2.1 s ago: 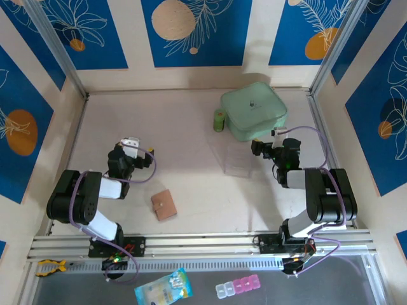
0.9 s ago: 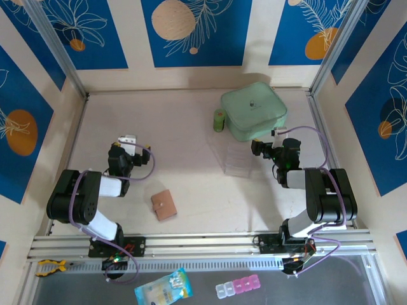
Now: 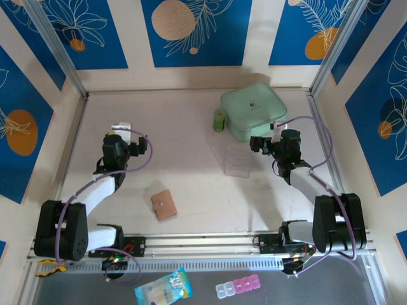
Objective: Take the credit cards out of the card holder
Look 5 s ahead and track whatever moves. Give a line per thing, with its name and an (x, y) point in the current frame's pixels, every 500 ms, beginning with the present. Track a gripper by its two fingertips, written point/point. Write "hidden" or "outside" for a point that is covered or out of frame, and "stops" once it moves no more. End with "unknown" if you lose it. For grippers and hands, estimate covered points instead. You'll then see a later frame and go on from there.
clear plastic tray: (237, 161) (237, 161) (237, 161) (238, 161) (238, 159) (231, 154) (216, 148) (210, 148) (203, 148) stops
robot's left gripper: (118, 133)/(142, 134) (116, 133)/(140, 130) (120, 141)/(143, 140) (119, 141)/(143, 140) (119, 141)/(142, 140) (118, 141)/(142, 140) (118, 141)/(142, 140) (118, 141)/(142, 140) (118, 141)/(142, 141) (118, 142)/(142, 141) (133, 150)/(154, 150)
robot's right gripper: (262, 134)/(284, 136) (262, 144)/(274, 147) (259, 155)/(264, 157) (258, 156)/(262, 157) (257, 154)/(260, 155) (256, 153)/(256, 153) (225, 142)/(226, 142) (221, 139)/(221, 139) (219, 139)/(220, 139) (217, 138)/(220, 138) (217, 135)/(222, 135)

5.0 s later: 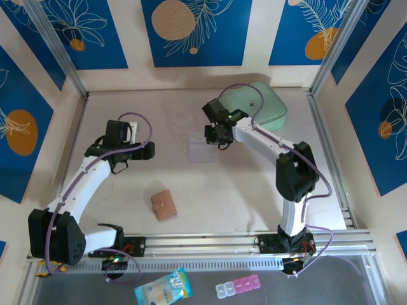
brown leather card holder: (163, 205) (163, 205) (163, 205) (164, 203) (171, 195) (178, 188) (180, 193) (182, 198) (184, 197) (189, 195) (198, 192)
robot's left gripper: (130, 148)/(151, 148) (151, 183)/(171, 185) (153, 209)/(175, 210) (164, 214)/(186, 215) (189, 195)/(210, 197) (182, 176)/(203, 182) (172, 182)/(192, 187) (176, 196)/(196, 203) (177, 194)/(198, 199) (183, 192)/(200, 194) (193, 191)/(212, 189)
robot's right gripper: (217, 135)/(222, 135) (227, 147)/(232, 147) (230, 154)/(239, 155) (233, 153)/(242, 155) (238, 150)/(247, 152) (242, 152)/(251, 154) stops

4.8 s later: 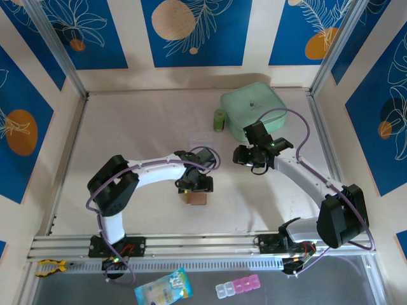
robot's left gripper: (190, 191)/(209, 190) (190, 189)/(209, 186) (182, 188)/(188, 185) (192, 188)/(192, 188) (194, 191)/(194, 190) (193, 191)/(193, 191) (193, 192)/(193, 192) (193, 192)/(193, 191) (193, 192)/(193, 192) (192, 192)/(192, 192) (189, 191)/(192, 189)
robot's right gripper: (244, 153)/(253, 155) (235, 158)/(245, 159) (217, 172)/(226, 172) (206, 182)/(215, 181) (204, 181)/(212, 181) (202, 183)/(212, 183) (202, 185)/(212, 184) (203, 185)/(211, 184) (205, 185)/(209, 184) (204, 185)/(212, 185) (211, 185)/(219, 185)

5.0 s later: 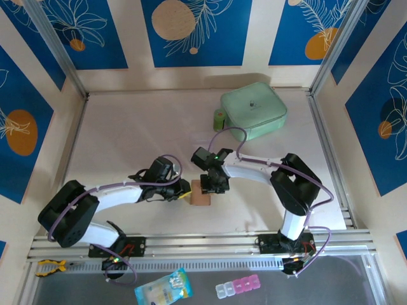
brown leather card holder: (200, 193) (200, 193) (200, 193) (200, 192) (194, 187) (186, 188) (188, 189) (192, 189) (195, 191) stops
robot's left gripper: (189, 191)/(192, 189) (188, 190)/(191, 188) (188, 190)/(191, 188) (188, 189)/(190, 188) (177, 176)/(179, 174) (170, 178)/(173, 176) (175, 186)/(177, 184) (176, 189)/(177, 188) (178, 194)/(179, 194) stops
robot's right gripper: (211, 185)/(219, 185) (218, 186)/(225, 186) (216, 185)/(219, 186) (218, 185)/(219, 185) (212, 177)/(213, 177) (194, 172)/(195, 172) (209, 176)/(209, 176) (218, 181)/(219, 181) (223, 183)/(224, 183) (234, 183)/(241, 184) (237, 179)/(244, 179)

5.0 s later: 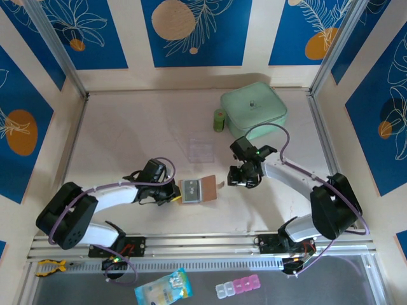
robot's right gripper: (237, 178)/(244, 179) (203, 173)/(212, 172) (208, 180)/(223, 178) (212, 183)/(228, 180) (213, 185)/(231, 182) (214, 186)/(231, 183) (214, 186)/(231, 183) (215, 185)/(231, 183) (216, 187)/(232, 184) (217, 190)/(233, 188) (219, 188)/(234, 185)

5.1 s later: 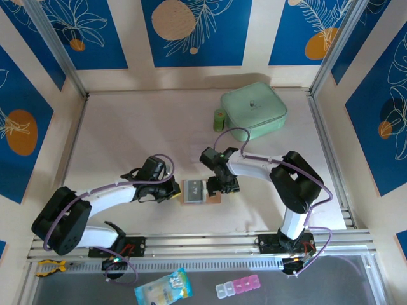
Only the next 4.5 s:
robot's left gripper: (181, 191)/(181, 191) (188, 182)/(188, 182) (189, 186)/(190, 185) (191, 190)/(192, 190) stops
robot's right gripper: (219, 188)/(234, 185) (220, 186)/(234, 183) (214, 176)/(227, 176) (200, 179)/(209, 180) (199, 180)/(205, 182) (200, 182)/(206, 183) (202, 180)/(209, 181) (199, 182)/(205, 183) (200, 183)/(205, 184) (204, 182)/(209, 183)

